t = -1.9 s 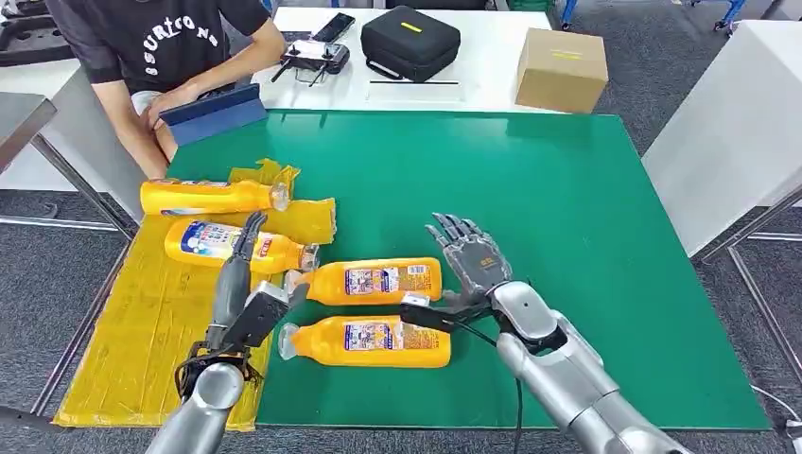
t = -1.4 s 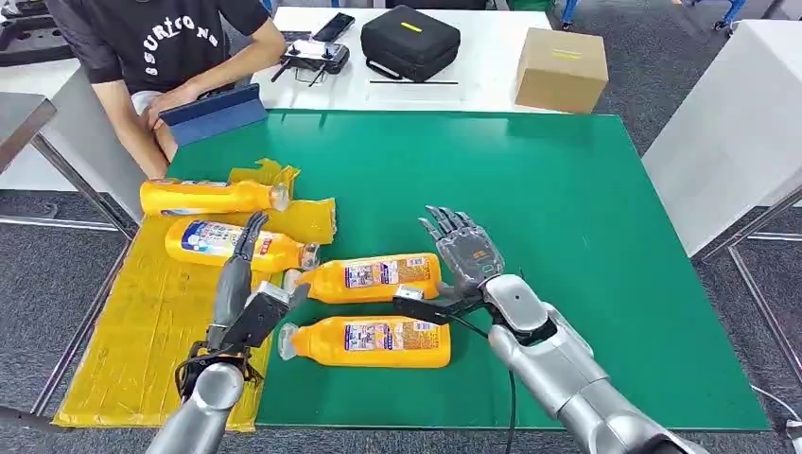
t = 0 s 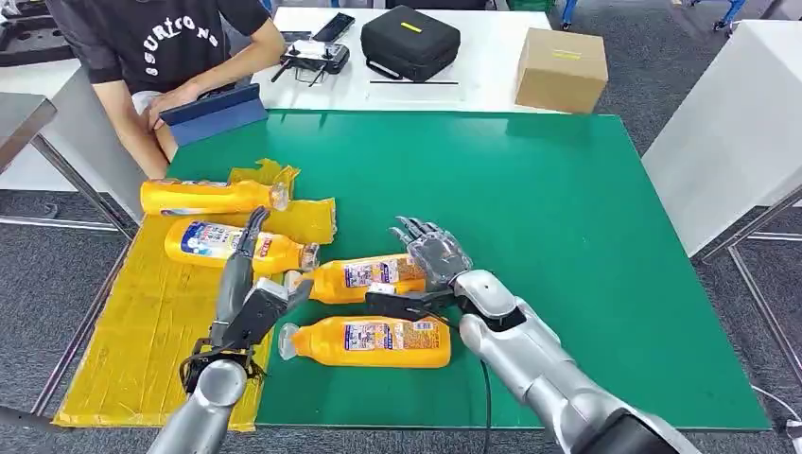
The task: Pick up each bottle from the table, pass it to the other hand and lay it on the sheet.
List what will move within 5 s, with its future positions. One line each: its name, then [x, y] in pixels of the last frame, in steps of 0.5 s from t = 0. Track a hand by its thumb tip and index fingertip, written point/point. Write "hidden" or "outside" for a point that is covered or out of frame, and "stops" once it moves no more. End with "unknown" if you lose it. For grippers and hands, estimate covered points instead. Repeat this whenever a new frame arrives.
orange detergent bottle: [367, 280] [366, 279] [365, 278] [364, 278] [363, 278] [365, 275] [364, 257] [355, 218] [371, 186] [355, 188] [334, 198]
left robot hand: [312, 281]/[267, 208] [315, 279]/[269, 206] [317, 277]/[272, 203] [317, 275]/[271, 201] [317, 273]/[271, 199] [317, 274]/[270, 200] [314, 276]/[268, 203] [311, 275]/[264, 205] [313, 272]/[271, 199] [329, 250]/[287, 181] [350, 236]/[302, 166]
right robot hand: [403, 295]/[391, 228] [400, 295]/[390, 234] [396, 295]/[388, 240] [393, 297]/[384, 248] [391, 299]/[381, 253] [392, 297]/[383, 250] [392, 284]/[384, 234] [391, 254]/[388, 197] [397, 238]/[410, 175] [371, 247]/[392, 183] [351, 257]/[367, 194]

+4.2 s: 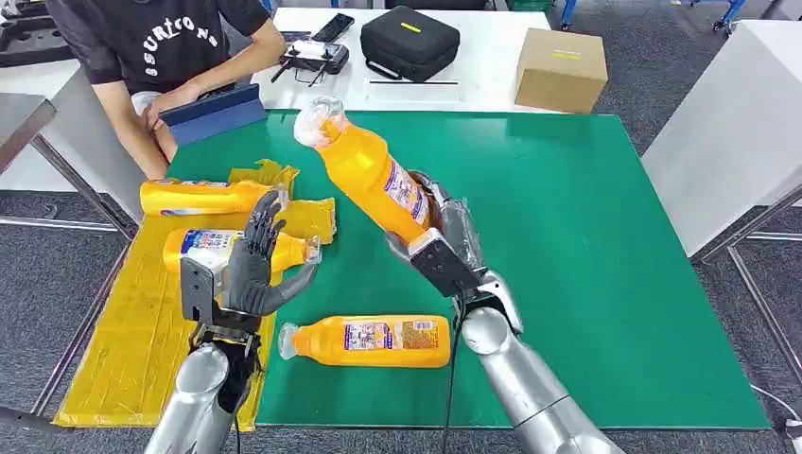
orange detergent bottle: [372, 179] [343, 194] [327, 201] [327, 194] [322, 188] [311, 186] [304, 188] [298, 195] [299, 200] [300, 204] [304, 208]
left robot hand: [315, 263]/[278, 191] [338, 241]/[293, 174] [357, 233]/[308, 161] [365, 224]/[324, 142] [366, 214]/[337, 137] [357, 206]/[341, 148] [352, 209]/[329, 147] [350, 218]/[314, 145] [348, 221]/[310, 147] [347, 226]/[308, 151] [345, 230]/[306, 158]
right robot hand: [388, 238]/[411, 173] [360, 252]/[380, 189] [346, 260]/[358, 197] [344, 253]/[358, 183] [341, 244]/[352, 168] [337, 238]/[341, 158] [331, 242]/[334, 161] [325, 250]/[327, 169] [325, 254]/[327, 176] [326, 256]/[329, 182] [329, 258]/[333, 187]

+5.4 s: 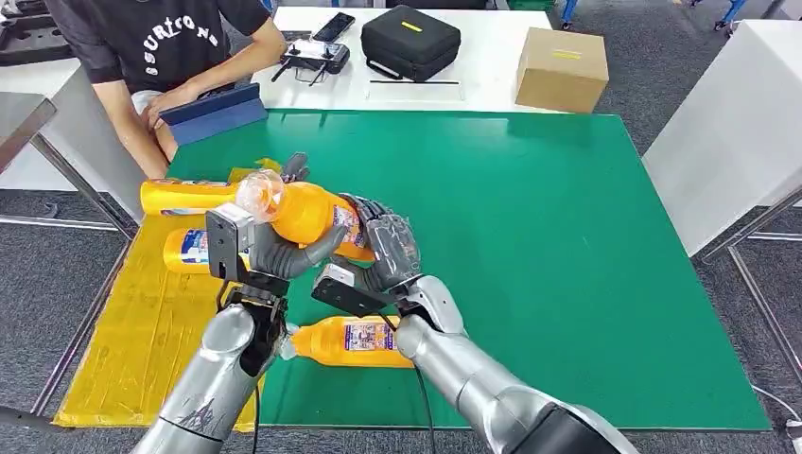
orange detergent bottle: [311, 217] [305, 217] [296, 209] [289, 202] [283, 202] [263, 200] [239, 204] [224, 214] [226, 228] [213, 231] [232, 216]
left robot hand: [343, 227]/[303, 155] [341, 224]/[302, 154] [337, 219]/[307, 155] [332, 214]/[312, 166] [329, 212]/[310, 170] [307, 207]/[286, 166] [262, 222]/[248, 170] [226, 247]/[221, 182] [246, 257]/[239, 195] [236, 257]/[231, 201] [237, 257]/[218, 192]
right robot hand: [333, 261]/[338, 196] [326, 265]/[333, 199] [318, 263]/[326, 192] [315, 260]/[319, 183] [312, 263]/[317, 178] [315, 278]/[319, 193] [346, 278]/[355, 193] [387, 269]/[409, 179] [405, 277]/[431, 184] [400, 293]/[416, 199] [395, 310]/[396, 217]

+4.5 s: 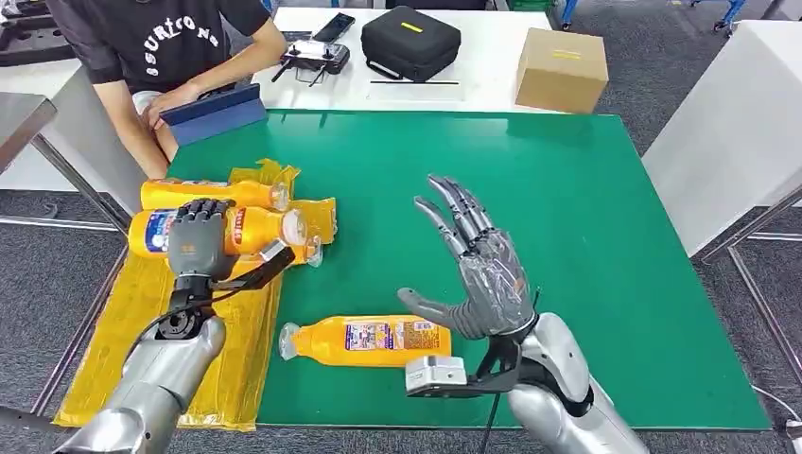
orange detergent bottle: [213, 231] [232, 216] [243, 207] stops
orange detergent bottle: [211, 197] [215, 184] [220, 169] [224, 153] [228, 141] stops
left robot hand: [236, 257]/[231, 201] [237, 257]/[218, 192] [237, 259]/[208, 193] [233, 263]/[202, 209] [231, 266]/[197, 223] [232, 269]/[199, 225] [233, 272]/[202, 228] [236, 273]/[206, 228] [243, 270]/[214, 224] [251, 268]/[221, 221] [254, 268]/[223, 220]
right robot hand: [400, 293]/[416, 199] [395, 310]/[396, 217] [397, 323]/[386, 234] [407, 332]/[393, 251] [418, 341]/[401, 267] [426, 351]/[413, 277] [435, 361]/[425, 287] [432, 373]/[424, 297] [418, 377]/[409, 298] [410, 372]/[402, 293] [401, 364]/[395, 289]

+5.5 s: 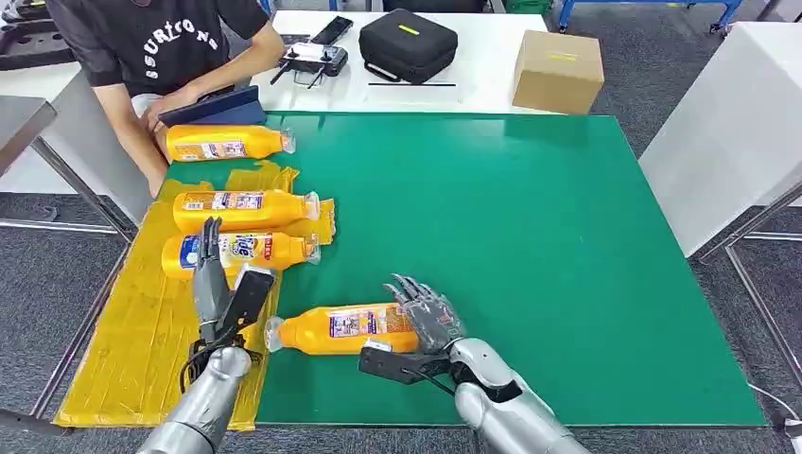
orange detergent bottle: [356, 330] [350, 322] [349, 320] [355, 302] [383, 229] [378, 219] [350, 215] [338, 215] [326, 216] [320, 216] [311, 219]
left robot hand: [254, 268]/[221, 218] [269, 267]/[213, 216] [265, 264]/[204, 215] [266, 264]/[206, 213] [286, 257]/[229, 198] [312, 253]/[264, 192] [334, 254]/[302, 195] [336, 251]/[308, 193] [339, 248]/[313, 191] [340, 243]/[326, 185] [335, 234]/[327, 176]
right robot hand: [391, 355]/[385, 285] [383, 350]/[378, 292] [384, 350]/[379, 294] [390, 342]/[392, 283] [405, 292]/[434, 232] [397, 282]/[425, 224] [373, 277]/[396, 217] [364, 276]/[385, 216] [355, 275]/[375, 216] [352, 275]/[370, 215] [346, 275]/[362, 214]

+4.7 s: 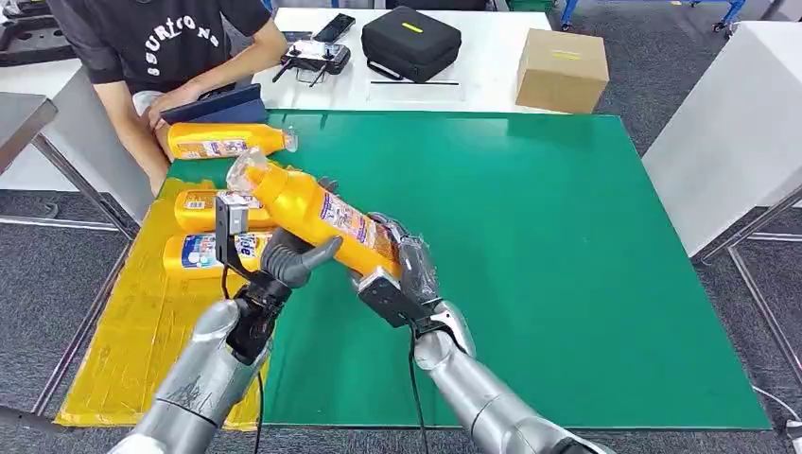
orange detergent bottle: [320, 217] [306, 221] [300, 221] [294, 221] [274, 218] [178, 203] [200, 209] [243, 225] [244, 214] [249, 211] [256, 217]
left robot hand: [340, 240]/[333, 181] [332, 229]/[322, 173] [323, 223]/[317, 179] [317, 218]/[311, 187] [300, 214]/[292, 187] [228, 198]/[207, 179] [226, 241]/[200, 176] [268, 255]/[268, 193] [271, 242]/[273, 187] [274, 233]/[269, 173] [276, 231]/[258, 158]
right robot hand: [352, 275]/[370, 214] [342, 276]/[357, 213] [338, 277]/[352, 213] [335, 277]/[347, 213] [335, 285]/[348, 217] [338, 322]/[357, 240] [397, 342]/[412, 253] [435, 340]/[446, 257] [429, 341]/[440, 261] [424, 341]/[434, 263] [422, 340]/[431, 263]
human hand on the right: [149, 105]/[143, 127] [149, 105]/[143, 127] [140, 43]/[124, 66] [131, 6]/[113, 28] [130, 3]/[117, 20] [130, 0]/[115, 9] [143, 82]/[127, 100] [147, 95]/[132, 114] stops

